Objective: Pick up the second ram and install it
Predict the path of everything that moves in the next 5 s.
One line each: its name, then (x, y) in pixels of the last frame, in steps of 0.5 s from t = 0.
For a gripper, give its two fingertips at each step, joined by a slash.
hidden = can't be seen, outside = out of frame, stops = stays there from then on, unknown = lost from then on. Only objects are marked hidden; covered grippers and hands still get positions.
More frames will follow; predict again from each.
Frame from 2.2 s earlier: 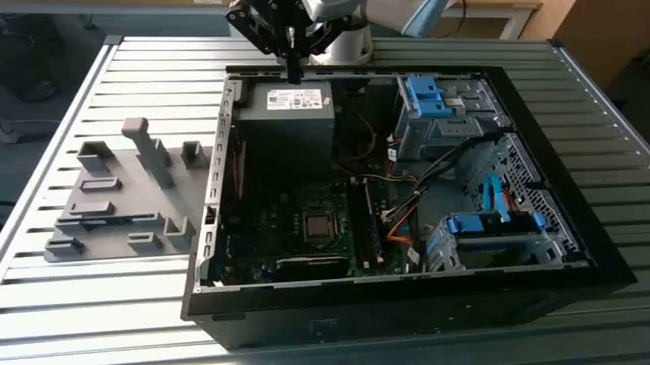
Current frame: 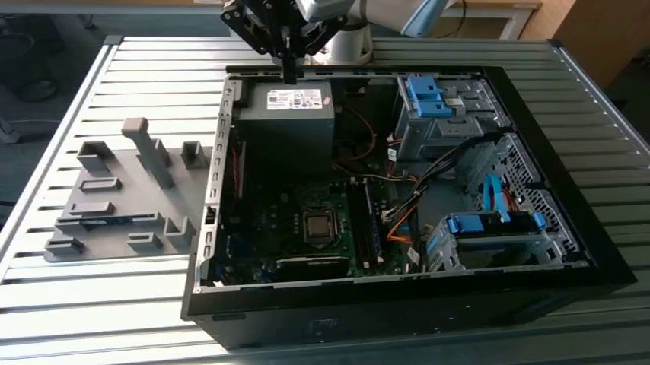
gripper: (292, 82)/(292, 82) (288, 82)/(288, 82) (288, 82)/(287, 82) (287, 82)/(286, 82) (286, 82)/(286, 82) (284, 82)/(284, 82) (283, 82)/(283, 82) (282, 82)/(281, 82) stops

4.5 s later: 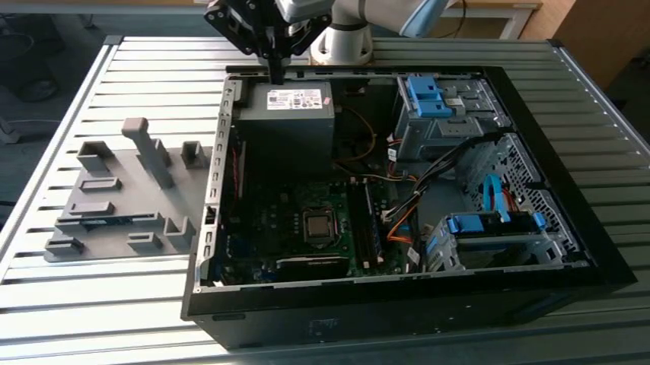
gripper: (278, 82)/(278, 82) (277, 82)/(276, 82) (276, 82)/(275, 82) (275, 82)/(274, 82) (273, 82)/(273, 82) (272, 82)/(271, 82) (270, 82)/(270, 82) (269, 83)/(268, 83) (267, 83)/(266, 83) stops

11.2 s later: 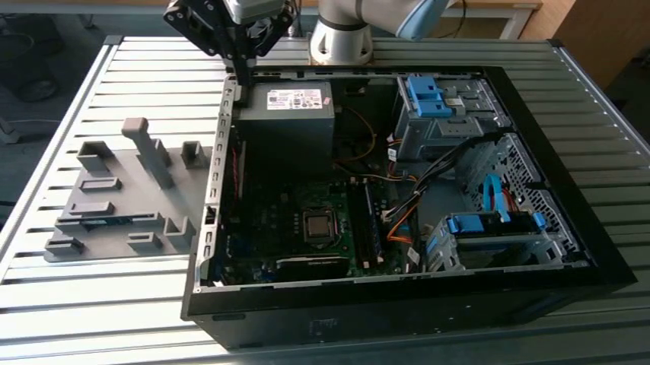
gripper: (247, 83)/(246, 83) (245, 83)/(245, 83) (244, 83)/(244, 83) (243, 83)/(242, 83) (242, 83)/(241, 83) (240, 83)/(239, 83) (238, 83)/(238, 83) (237, 84)/(236, 84) stops

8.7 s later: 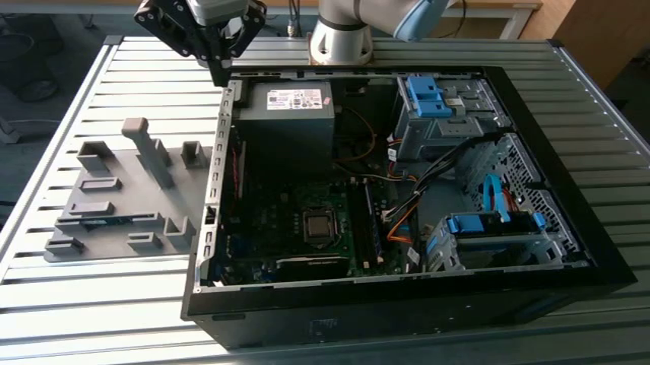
gripper: (224, 84)/(223, 84) (223, 84)/(222, 84) (221, 84)/(221, 84) (220, 84)/(219, 84) (218, 84)/(218, 84) (217, 84)/(216, 84) (216, 84)/(215, 84) stops

